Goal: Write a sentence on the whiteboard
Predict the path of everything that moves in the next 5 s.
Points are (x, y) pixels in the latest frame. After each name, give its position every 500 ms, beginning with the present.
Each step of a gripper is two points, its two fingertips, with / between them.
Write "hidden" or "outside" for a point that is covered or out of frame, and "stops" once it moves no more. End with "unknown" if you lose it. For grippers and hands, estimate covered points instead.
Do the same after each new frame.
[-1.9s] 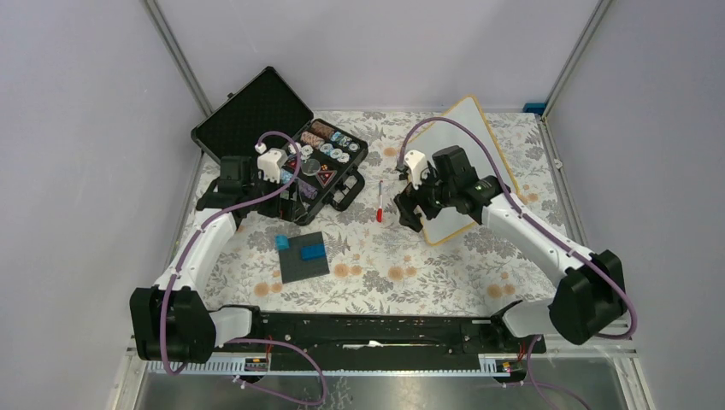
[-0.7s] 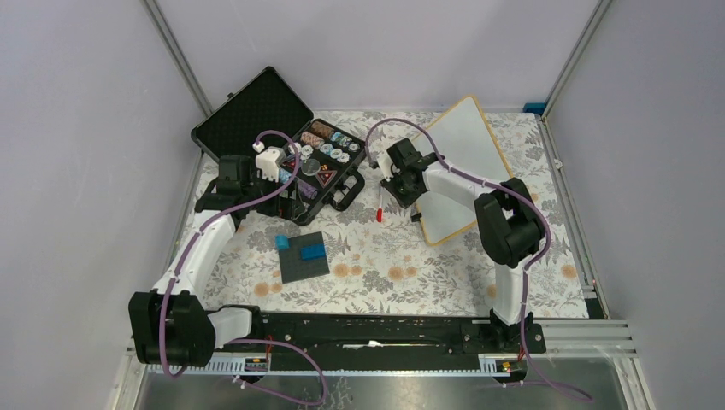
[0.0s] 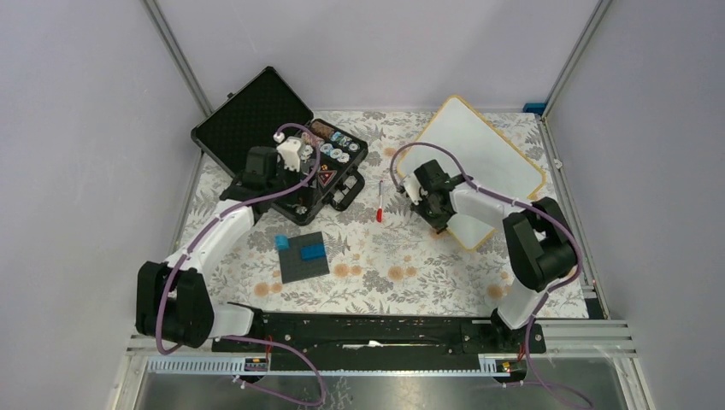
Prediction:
yellow-framed whiteboard: (468, 172) (480, 168) (481, 167) (481, 167) (481, 167) (481, 167) (481, 167) (463, 168) (429, 176) (392, 186) (371, 191)
white marker pen: (379, 198) (379, 198) (379, 198) (379, 198) (382, 202) (369, 180) (363, 175) (342, 162) (318, 150) (296, 141) (286, 132)
red marker cap: (379, 215) (379, 215) (379, 215) (379, 215) (375, 216) (363, 195) (356, 191) (337, 179) (316, 169) (295, 162) (287, 155)
robot's left gripper: (292, 188)/(321, 195) (334, 184)/(358, 189) (376, 184)/(394, 191) (377, 192)/(387, 194) (385, 196)/(385, 196) (375, 168)/(376, 169) (366, 167)/(367, 167) (345, 152)/(346, 152) (315, 141)/(316, 141) (294, 133)/(294, 133) (283, 120)/(284, 120)
robot's right gripper: (435, 227)/(438, 224) (469, 229)/(474, 225) (475, 219)/(485, 213) (483, 221)/(500, 216) (481, 221)/(498, 218) (479, 222)/(492, 221) (481, 227)/(491, 226) (483, 224)/(485, 224) (450, 230)/(452, 229) (428, 234)/(430, 233) (413, 237)/(414, 236)

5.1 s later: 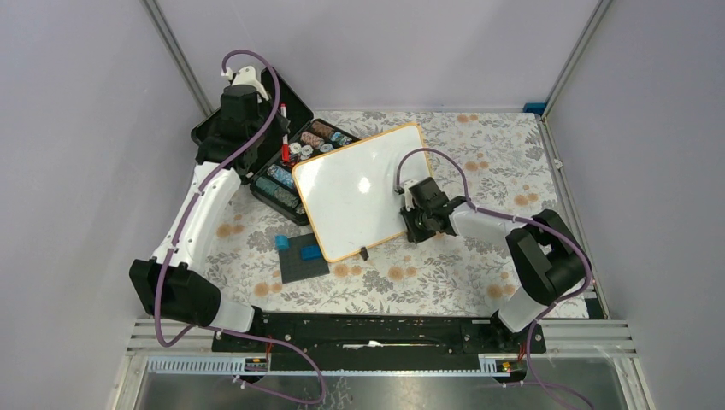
white marker pen: (284, 130) (292, 132) (329, 153) (370, 192) (376, 198) (377, 199) (380, 200) (387, 203) (389, 210) (391, 216) (390, 220)
red marker cap: (285, 153) (291, 154) (317, 172) (345, 203) (351, 206) (352, 207) (355, 208) (361, 211) (363, 219) (364, 225) (363, 226)
robot's left gripper: (283, 121)/(284, 121) (293, 123)/(293, 123) (344, 144)/(345, 145) (379, 188)/(380, 189) (388, 197)/(388, 198) (388, 198)/(389, 199) (381, 189)/(388, 217) (359, 196)/(367, 223) (363, 219)/(366, 230) (365, 228)/(365, 230) (361, 229)/(361, 231)
robot's right gripper: (410, 238)/(412, 238) (398, 252)/(419, 237) (407, 205)/(423, 192) (400, 182)/(405, 182) (394, 184)/(397, 188) (387, 195)/(389, 196) (390, 198)/(390, 198) (395, 197)/(395, 197) (397, 206)/(397, 205) (396, 212)/(398, 209) (389, 223)/(391, 221)

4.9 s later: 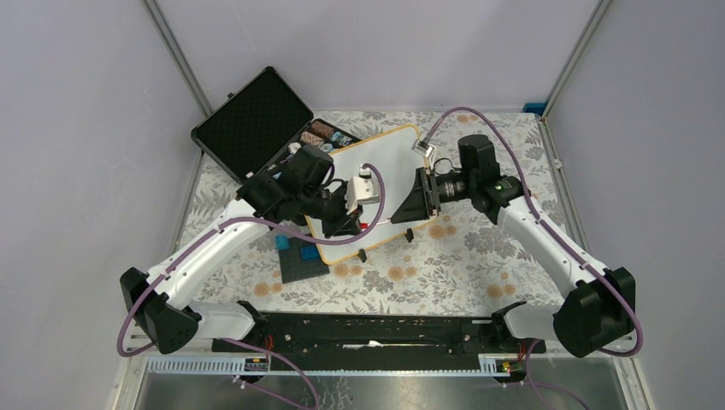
white marker pen: (390, 221) (392, 219) (393, 216) (393, 216) (397, 217) (422, 189) (462, 165) (477, 164) stops
red marker cap: (362, 227) (366, 223) (368, 221) (367, 222) (370, 225) (357, 238) (392, 266) (424, 261) (430, 259) stops
robot's left gripper: (361, 229)/(361, 232) (364, 226)/(365, 228) (369, 225)/(370, 228) (370, 227)/(370, 229) (371, 227)/(371, 230) (356, 242)/(356, 245) (389, 274)/(389, 276) (426, 263)/(427, 265) (430, 261)/(431, 263) (426, 255)/(432, 269) (421, 239)/(433, 267)
robot's right gripper: (391, 220)/(393, 217) (385, 224)/(387, 222) (384, 222)/(387, 220) (385, 220)/(386, 220) (388, 220)/(389, 220) (420, 189)/(421, 189) (459, 162)/(460, 163) (470, 163)/(471, 164) (470, 168)/(471, 169) stops

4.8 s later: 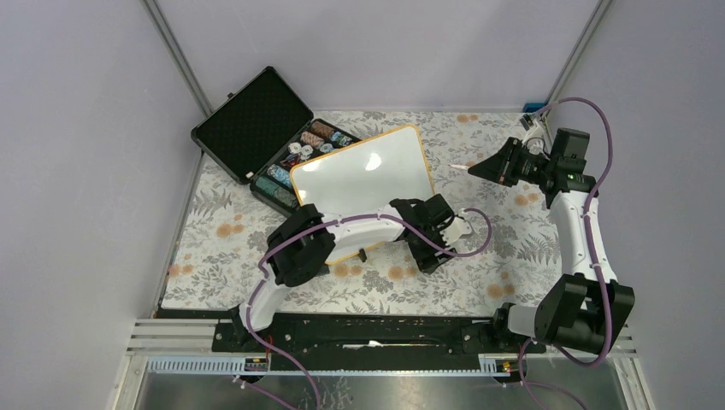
white marker pen: (477, 170) (479, 165) (428, 163) (375, 172) (345, 180) (332, 178) (328, 177) (328, 178) (327, 179) (329, 185) (326, 177)
robot's left gripper: (423, 252)/(432, 271) (411, 205)/(423, 234) (317, 170)/(339, 187) (287, 179)/(307, 185) (289, 175)/(296, 175) stops
robot's right gripper: (470, 170)/(471, 170) (471, 165)/(472, 165) (426, 162)/(427, 161) (363, 177)/(364, 176) (339, 180)/(340, 178) (326, 176)/(327, 174) (321, 178)/(322, 176) (318, 175)/(319, 173) (321, 181)/(321, 179) (324, 192)/(325, 190) (317, 177)/(318, 175)

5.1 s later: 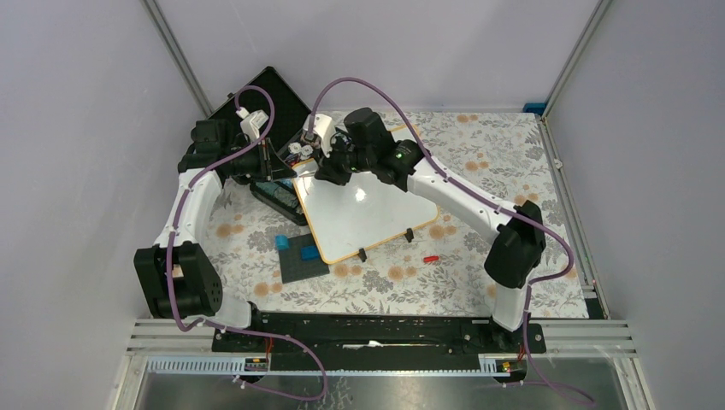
white marker pen: (324, 174) (325, 174) (326, 176) (327, 177) (327, 179) (326, 181) (330, 185) (335, 187) (333, 179) stops
robot's right gripper: (316, 175)/(317, 173) (318, 175)/(319, 173) (321, 175)/(322, 173) (325, 180)/(326, 178) (324, 183)/(324, 180) (320, 184)/(321, 182) (325, 189)/(325, 187) (332, 189)/(332, 187) (329, 180)/(330, 178) (327, 180)/(327, 178) (332, 177)/(333, 175)

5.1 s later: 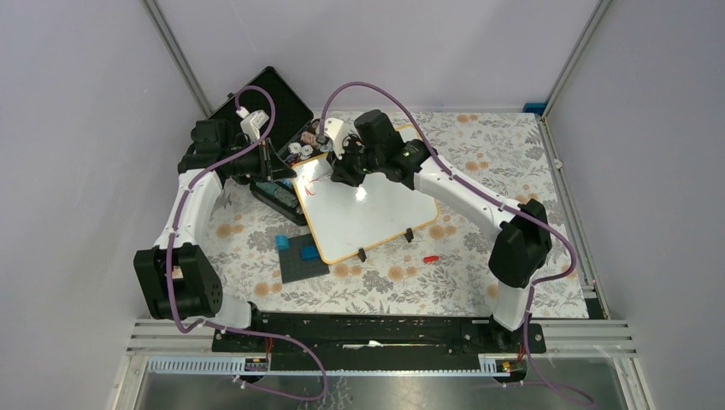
white marker pen: (335, 177) (336, 179) (339, 187) (337, 177) (335, 172) (337, 170) (344, 166) (352, 165) (355, 172) (348, 175) (344, 178)
robot's right gripper: (333, 177)/(334, 175) (333, 180)/(334, 178) (335, 189)/(336, 187) (334, 181)/(335, 179) (327, 171)/(328, 169) (327, 173)/(328, 171) (329, 177)/(330, 175) (348, 165)/(349, 163) (348, 171)/(350, 169) (341, 176)/(342, 174) (339, 178)/(340, 177)

